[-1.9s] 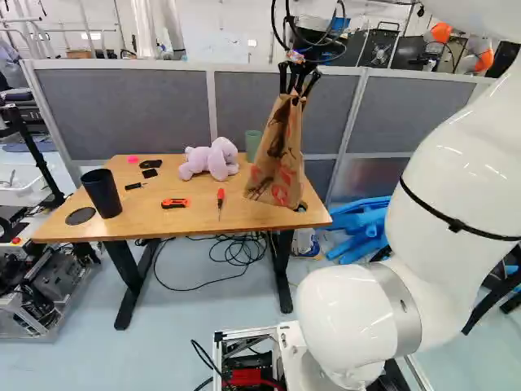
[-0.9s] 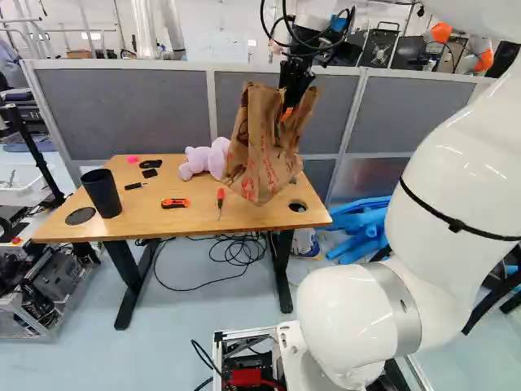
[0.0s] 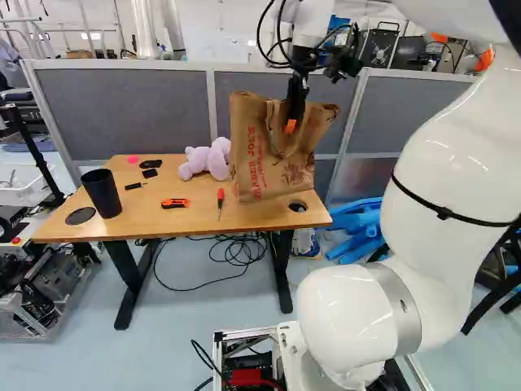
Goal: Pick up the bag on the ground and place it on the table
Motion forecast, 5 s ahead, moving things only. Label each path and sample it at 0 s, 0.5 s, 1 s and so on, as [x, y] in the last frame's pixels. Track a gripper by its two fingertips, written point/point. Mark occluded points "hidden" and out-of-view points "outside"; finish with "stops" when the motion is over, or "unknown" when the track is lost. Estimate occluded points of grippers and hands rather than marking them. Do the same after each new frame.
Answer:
brown paper bag: [277, 147] [278, 153] [278, 160] [278, 167] [278, 173] [279, 176] [280, 178] [280, 178] [280, 178] [280, 176] [279, 173]
robot's right gripper: [287, 135]/[287, 136] [286, 145]/[286, 146] [285, 155]/[285, 155] [290, 159]/[290, 160] [290, 157]/[291, 161] [291, 150]/[292, 162] [292, 143]/[292, 157] [291, 136]/[293, 152] [293, 125]/[295, 142] [294, 117]/[296, 135] [294, 117]/[296, 135]

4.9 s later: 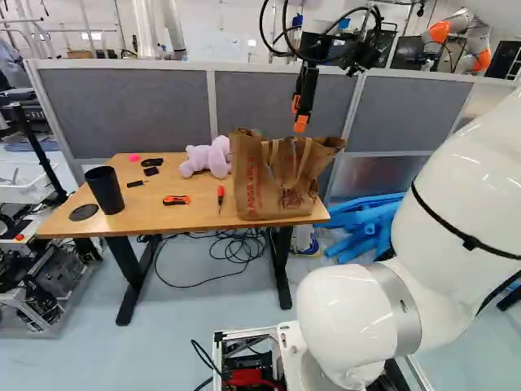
brown paper bag: [279, 174] [277, 166] [274, 159] [272, 155] [270, 151] stops
robot's right gripper: [294, 117]/[296, 135] [294, 117]/[296, 135] [294, 117]/[296, 135] [294, 117]/[296, 135] [294, 117]/[296, 135] [294, 117]/[296, 136] [292, 119]/[296, 140] [288, 124]/[296, 147] [283, 129]/[296, 156] [278, 137]/[296, 164] [274, 146]/[298, 170]

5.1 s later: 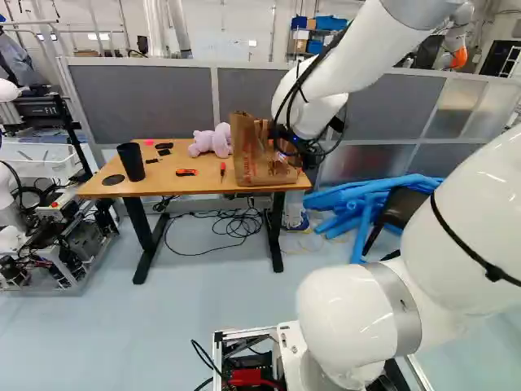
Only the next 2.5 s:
robot's right gripper: [273, 147]/[298, 171] [271, 157]/[300, 174] [270, 165]/[302, 175] [270, 171]/[304, 175] [270, 175]/[305, 175] [270, 177]/[306, 176]

